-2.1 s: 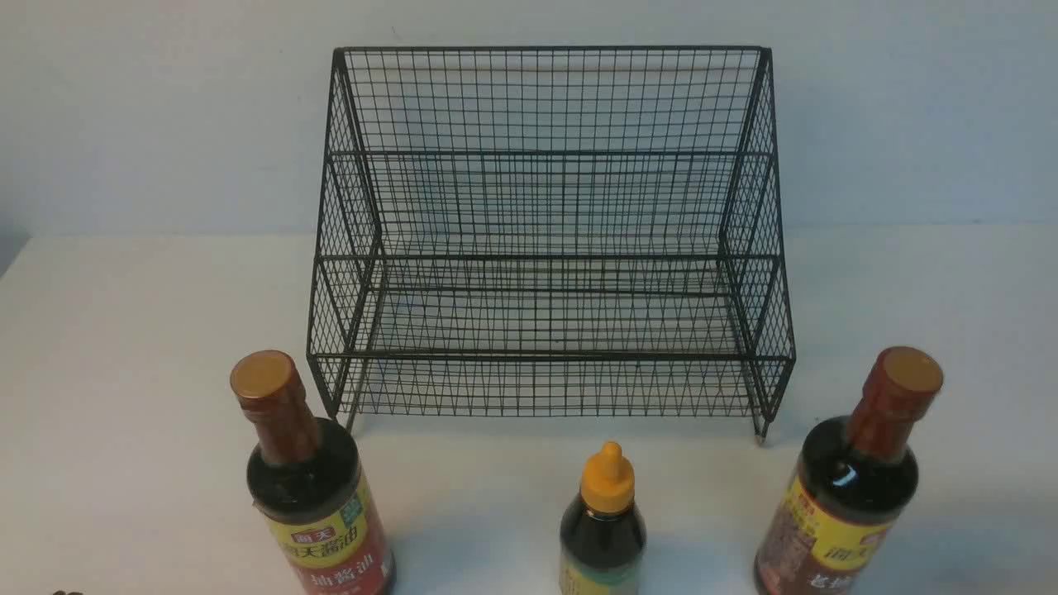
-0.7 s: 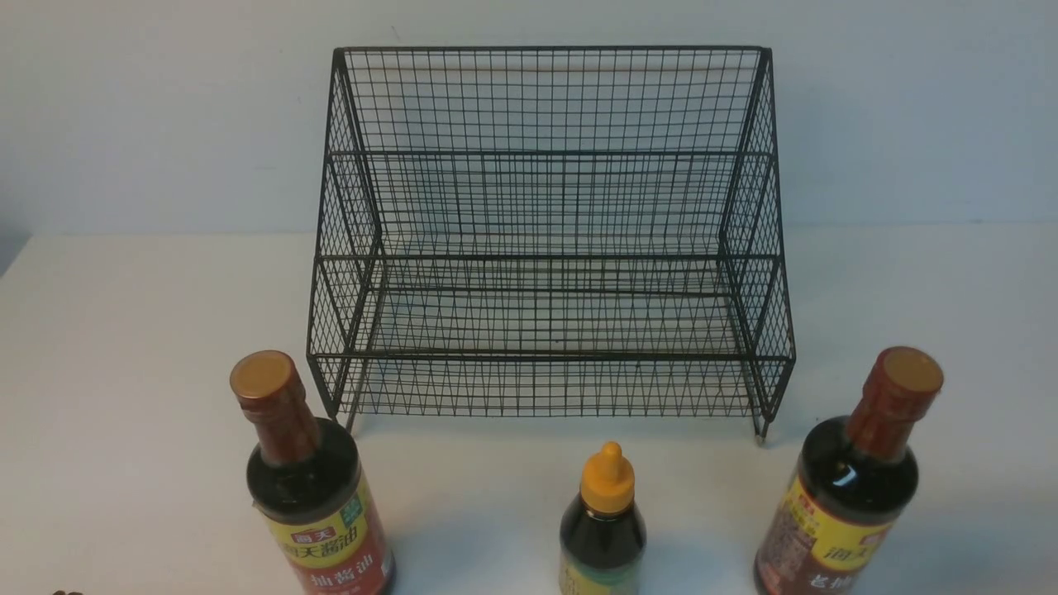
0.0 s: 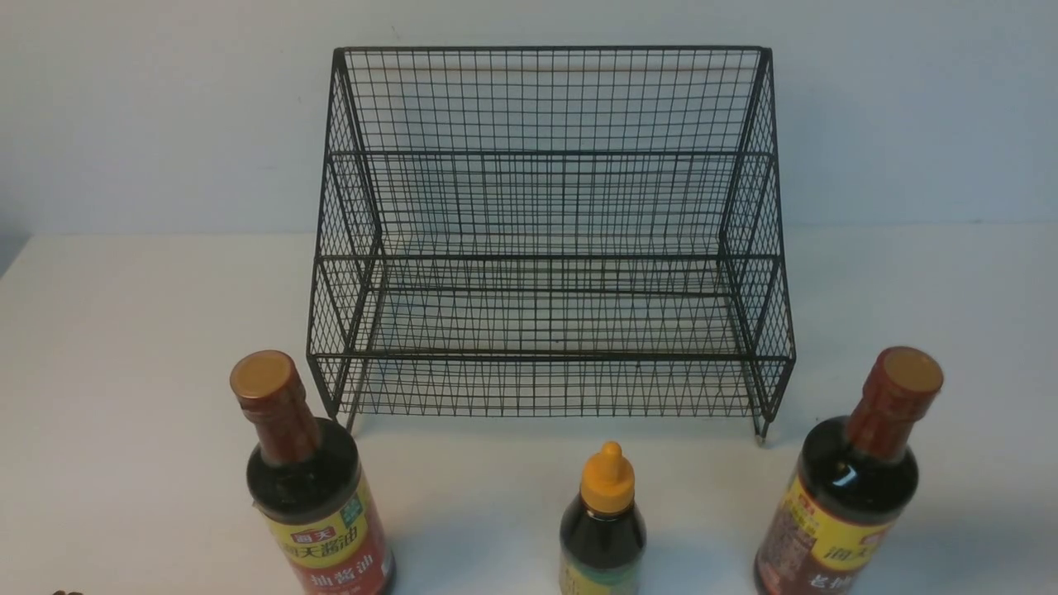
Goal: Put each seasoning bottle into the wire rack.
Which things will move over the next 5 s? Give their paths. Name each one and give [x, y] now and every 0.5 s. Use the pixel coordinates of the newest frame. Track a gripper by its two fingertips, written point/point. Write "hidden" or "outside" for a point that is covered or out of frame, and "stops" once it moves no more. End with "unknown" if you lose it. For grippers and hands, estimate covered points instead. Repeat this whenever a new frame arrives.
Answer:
small dark sauce bottle with orange nozzle cap: [603, 535] [603, 535] [603, 535] [603, 535] [603, 535] [603, 535] [603, 535] [608, 531] [589, 416] [681, 124] [757, 169]
robot's right gripper: outside outside outside [853, 372]/[870, 352] [618, 423]/[650, 388] [562, 467]/[641, 415] [570, 506]/[651, 455] [595, 504]/[639, 475] [581, 390]/[627, 363] [679, 57]/[735, 35] [747, 106]/[793, 95]

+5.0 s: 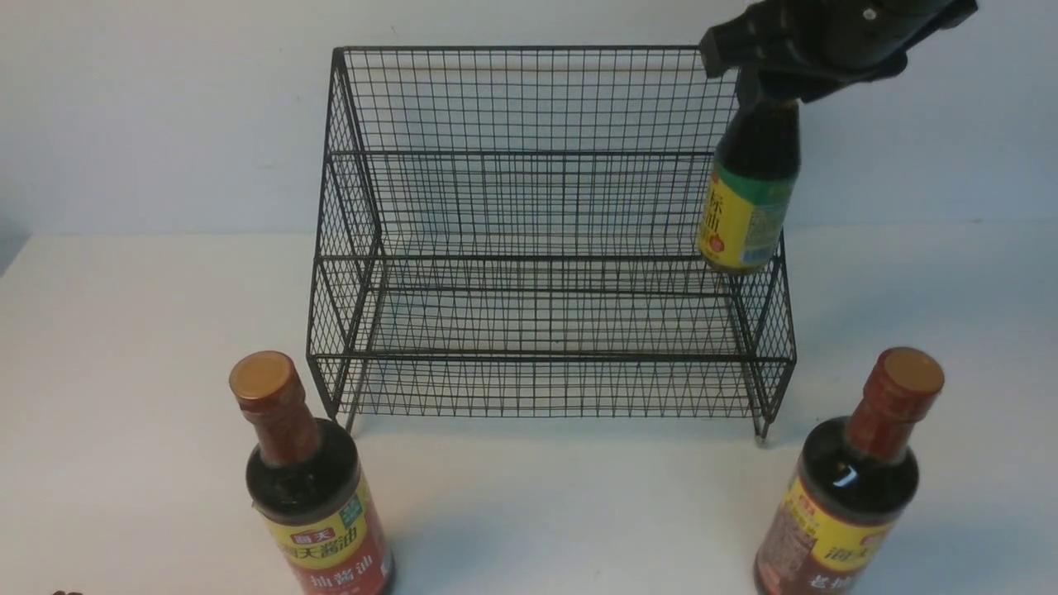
small dark sauce bottle with orange nozzle cap: [757, 169] [741, 157] [737, 188] [734, 219] [728, 248] [725, 253] stops
robot's right gripper: [747, 106]/[793, 95] [724, 97]/[768, 87] [717, 86]/[760, 75] [721, 138]/[762, 129] [723, 198]/[763, 188] [712, 158]/[792, 141] outside outside outside outside outside

